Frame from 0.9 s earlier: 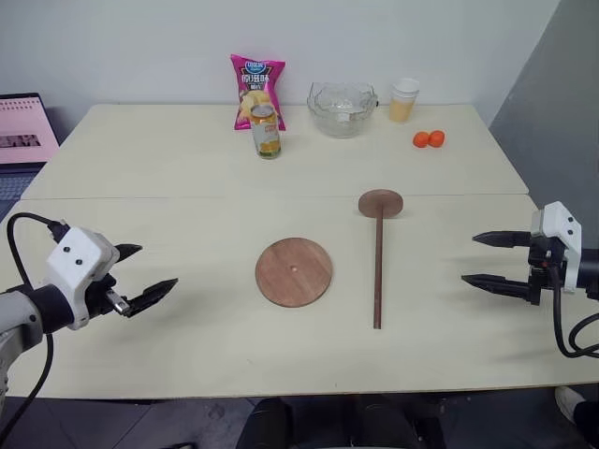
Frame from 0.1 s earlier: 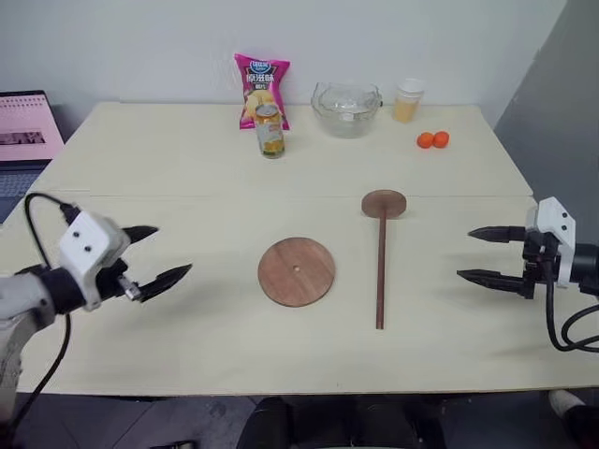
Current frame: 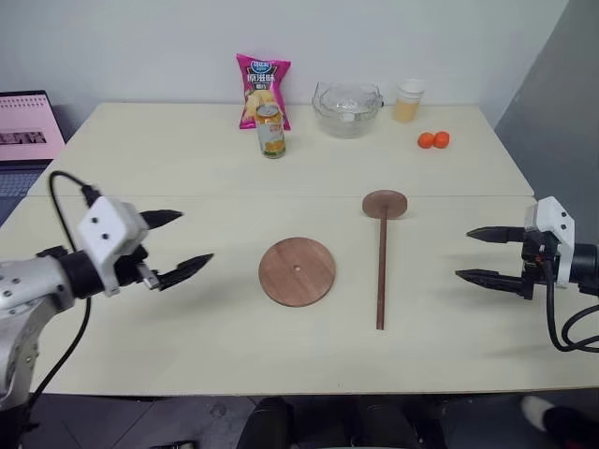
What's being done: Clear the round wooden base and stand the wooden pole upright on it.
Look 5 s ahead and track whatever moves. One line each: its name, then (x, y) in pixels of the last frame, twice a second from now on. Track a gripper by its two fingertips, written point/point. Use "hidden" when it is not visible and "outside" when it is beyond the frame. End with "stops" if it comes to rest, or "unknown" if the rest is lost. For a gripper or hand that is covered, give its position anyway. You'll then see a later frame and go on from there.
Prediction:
wooden pole with disc top: (380, 247) (380, 247) (380, 247) (380, 246) (381, 245) (380, 200) (321, 165) (278, 170) (268, 183) (260, 196) (261, 198)
left gripper: (183, 214)/(214, 254) (272, 231)/(287, 279) (280, 233)/(295, 280) (284, 234)/(299, 281) (288, 235)/(303, 283) (267, 242)/(282, 287) (218, 257)/(240, 299) (220, 267)/(240, 309) stops
right gripper: (466, 234)/(455, 272) (418, 217)/(399, 245) (394, 225)/(379, 231) (384, 228)/(375, 233) (374, 230)/(371, 235) (372, 191)/(369, 195) (312, 174)/(307, 182) (271, 183)/(265, 191) (263, 195)/(256, 203) (256, 209)/(250, 216) (257, 210)/(251, 218)

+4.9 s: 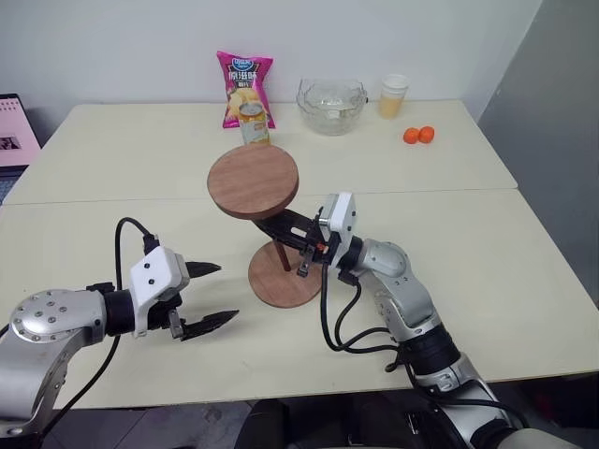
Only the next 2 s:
right gripper: (256, 210)/(250, 218) (261, 209)/(256, 216) (265, 212)/(259, 219) (267, 212)/(261, 220) (276, 224)/(263, 250)

